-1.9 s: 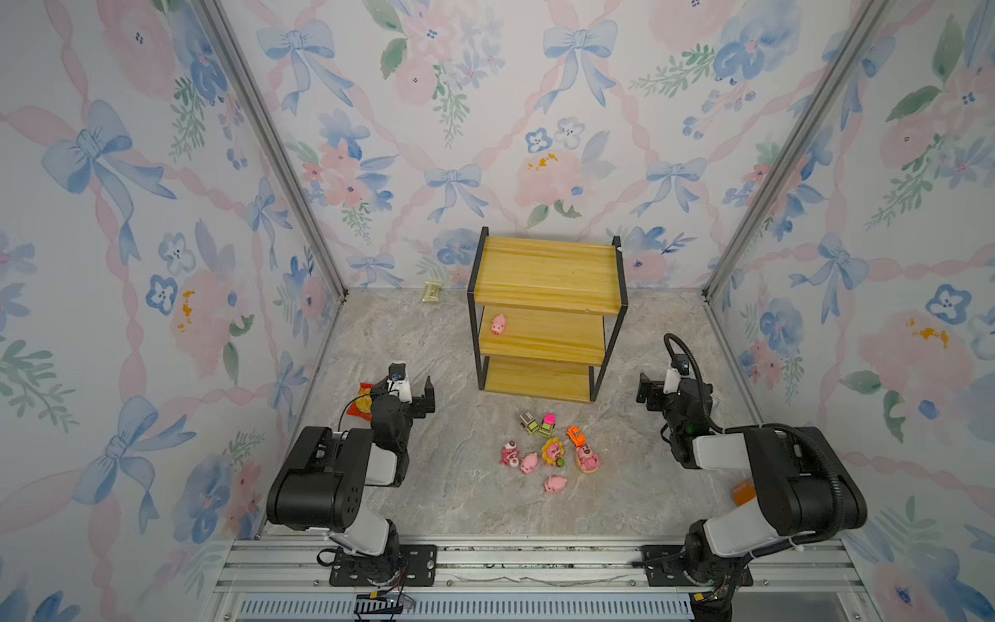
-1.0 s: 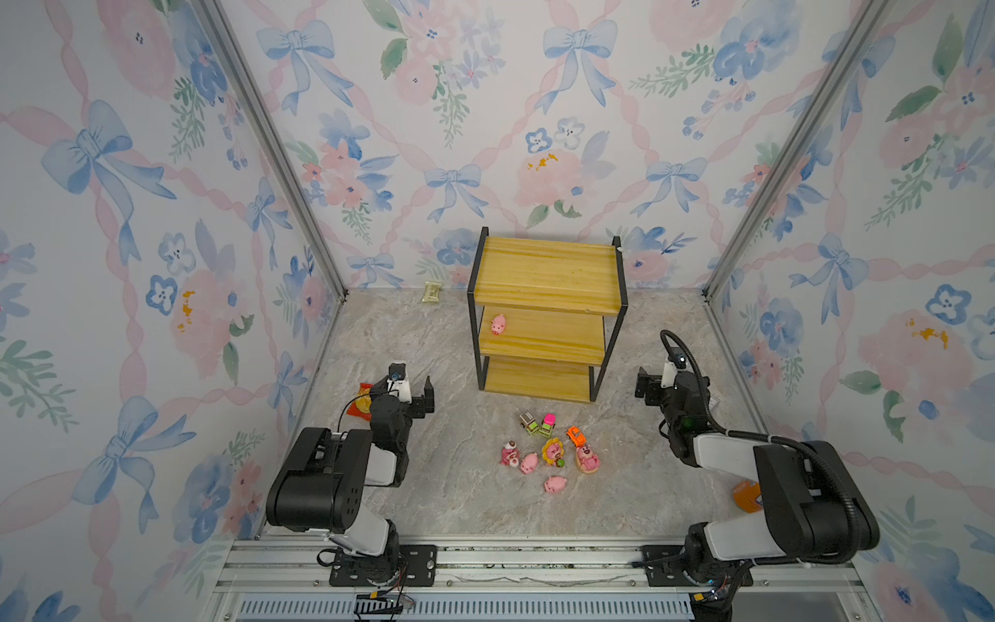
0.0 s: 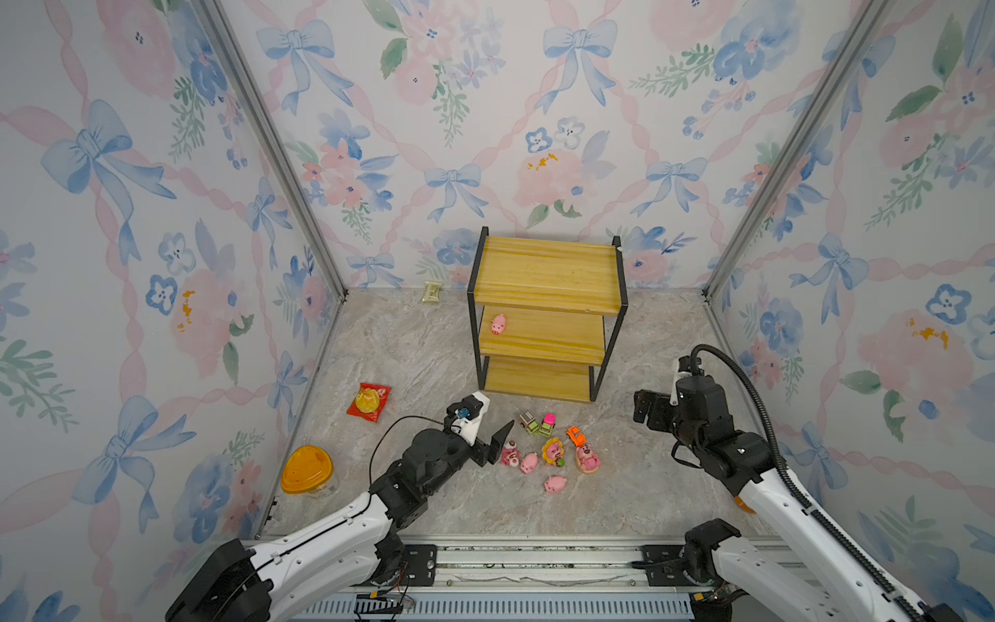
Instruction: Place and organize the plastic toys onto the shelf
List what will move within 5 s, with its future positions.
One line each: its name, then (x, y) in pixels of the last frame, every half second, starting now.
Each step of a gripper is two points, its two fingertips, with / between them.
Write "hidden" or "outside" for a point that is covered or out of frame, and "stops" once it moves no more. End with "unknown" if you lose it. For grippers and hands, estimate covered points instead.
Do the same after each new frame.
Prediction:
pink bear toy with white hat: (510, 454) (510, 454) (510, 454) (510, 454) (511, 452) (518, 440) (536, 409) (556, 366) (571, 319) (587, 293) (594, 275)
robot's left gripper: (483, 400)/(512, 422) (500, 432)/(521, 449) (505, 446)/(520, 458) (508, 448)/(521, 458) (511, 447)/(521, 454) (515, 437)/(525, 444) (537, 401)/(546, 410) (560, 359)/(569, 372) (570, 300)/(579, 314) (593, 279)/(599, 292) (600, 264)/(605, 278)

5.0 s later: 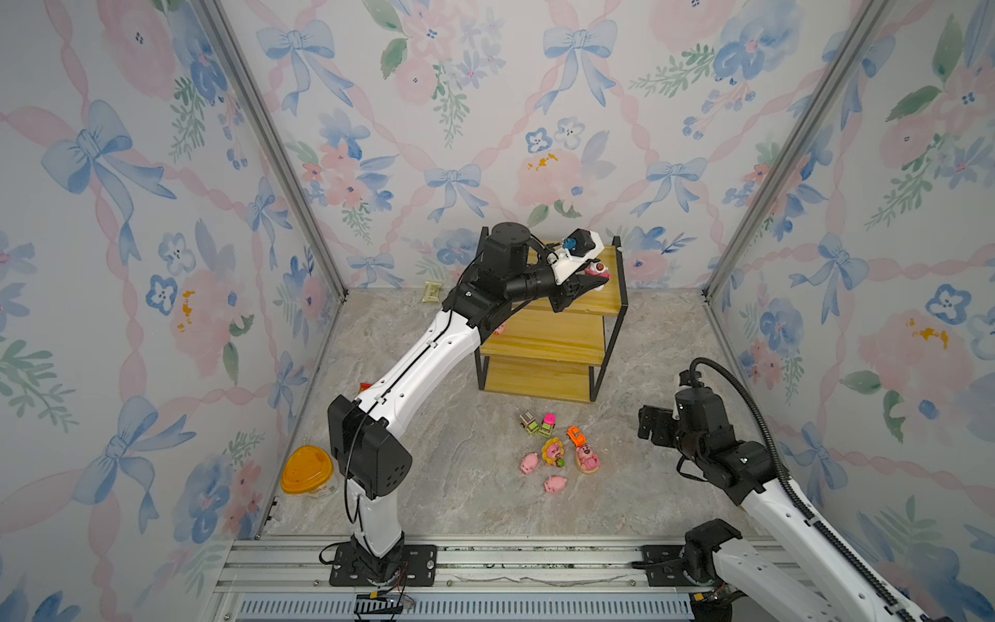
pink bear toy with white hat: (594, 275) (595, 278) (586, 272) (563, 263) (525, 246) (510, 253) (503, 259) (501, 263) stops
robot's left gripper: (600, 264)/(605, 278) (603, 269)/(608, 282) (590, 262)/(597, 274) (564, 251)/(574, 260) (525, 236)/(536, 245) (500, 246)/(511, 253) (502, 250)/(512, 257) (498, 254)/(507, 262) (502, 258)/(511, 266) stops

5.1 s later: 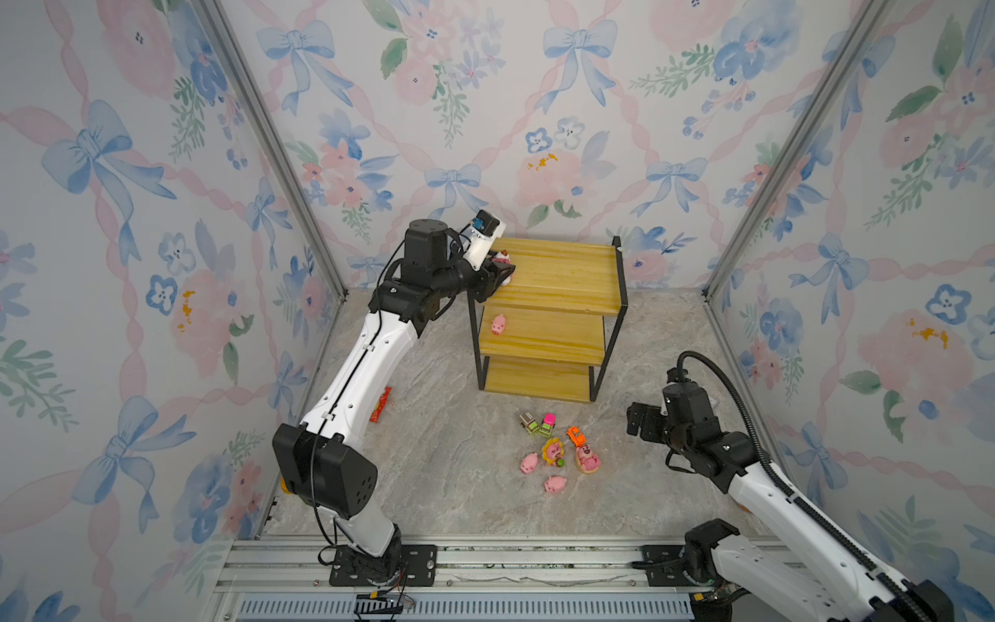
robot's left gripper: (499, 256)/(513, 268) (496, 254)/(509, 266) (496, 253)/(512, 268) (494, 252)/(511, 268) (491, 250)/(511, 267) (488, 249)/(511, 267) (487, 249)/(511, 268) (484, 246)/(509, 265) (480, 248)/(508, 269) (485, 317)/(511, 339) (489, 389)/(513, 404)
robot's right gripper: (628, 411)/(668, 418) (628, 411)/(668, 418) (628, 412)/(668, 419) (627, 411)/(667, 418) (626, 411)/(666, 418) (625, 412)/(665, 418) (624, 411)/(663, 417) (623, 412)/(662, 417) (624, 410)/(663, 415) (604, 421)/(640, 421) (577, 451)/(612, 441)

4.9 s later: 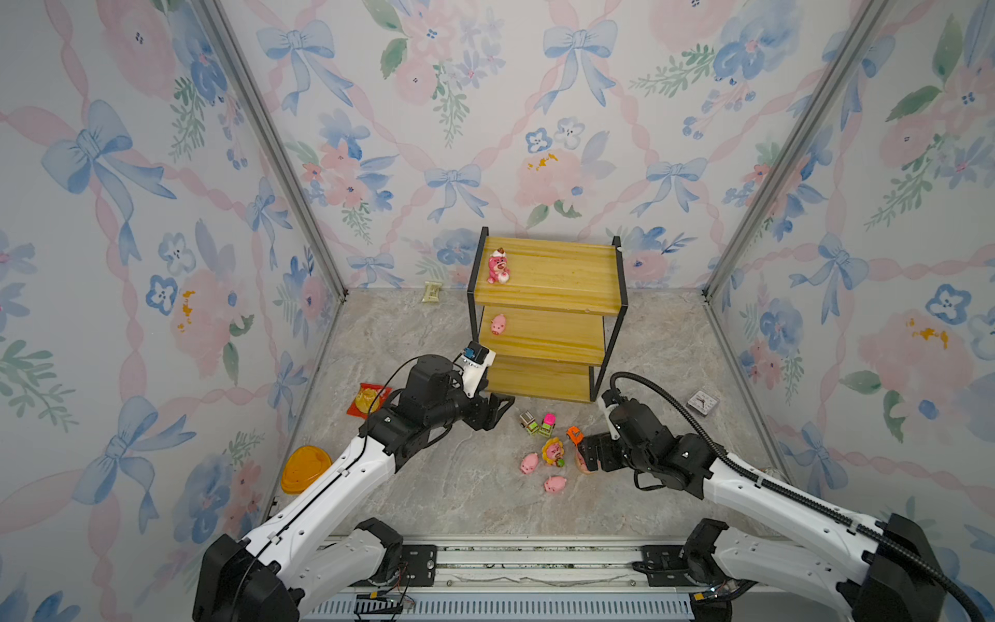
robot's left gripper: (488, 383)/(513, 399) (490, 398)/(514, 409) (487, 405)/(511, 416) stops
robot's right gripper: (579, 447)/(615, 439) (557, 454)/(589, 440) (540, 454)/(567, 438) (539, 461)/(563, 445) (540, 462)/(563, 446) (543, 463)/(566, 447) (547, 470)/(566, 452) (547, 466)/(565, 448) (545, 466)/(561, 450) (547, 463)/(557, 453) (546, 456)/(556, 446)

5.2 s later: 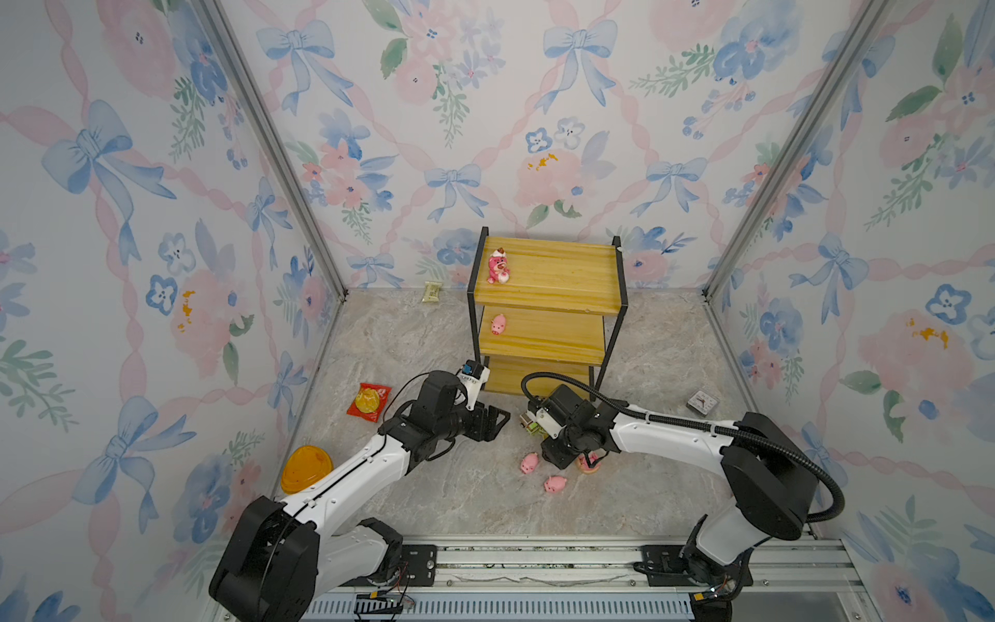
robot's right gripper: (545, 457)/(555, 446) (543, 429)/(554, 417) (544, 350)/(559, 336) (516, 295)/(533, 284) (528, 272)/(547, 265) (549, 267)/(568, 262) (541, 270)/(559, 265) (536, 273)/(555, 267) stops

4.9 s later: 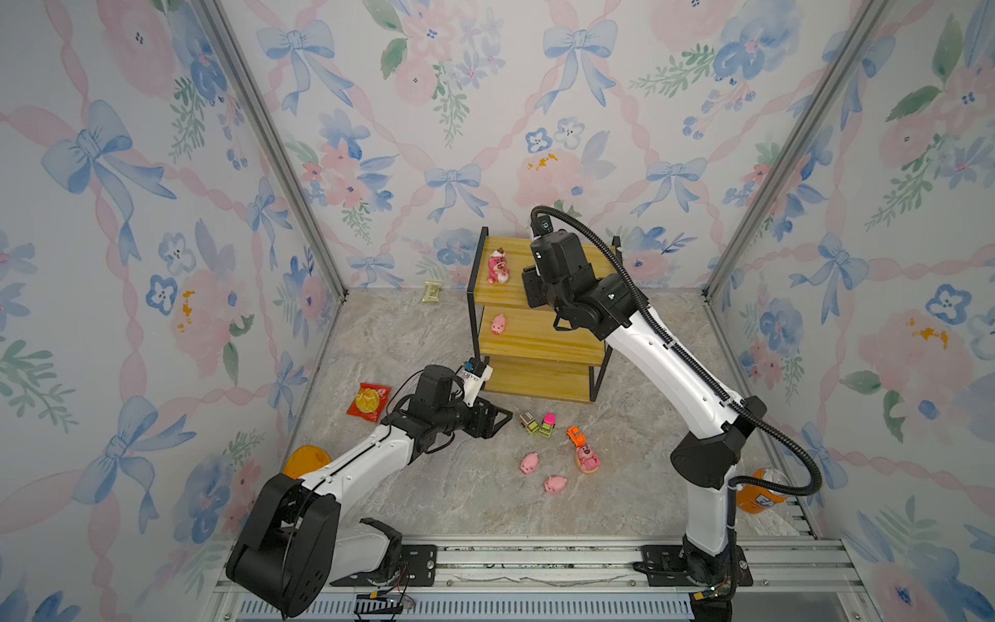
robot's right gripper: (532, 271)/(552, 266) (530, 276)/(556, 268) (533, 273)/(563, 265) (535, 279)/(566, 270) (538, 277)/(571, 268) (535, 279)/(570, 270) (541, 282)/(578, 271) (557, 285)/(594, 276) (563, 280)/(591, 274) (555, 284)/(583, 277) (521, 296)/(546, 283)

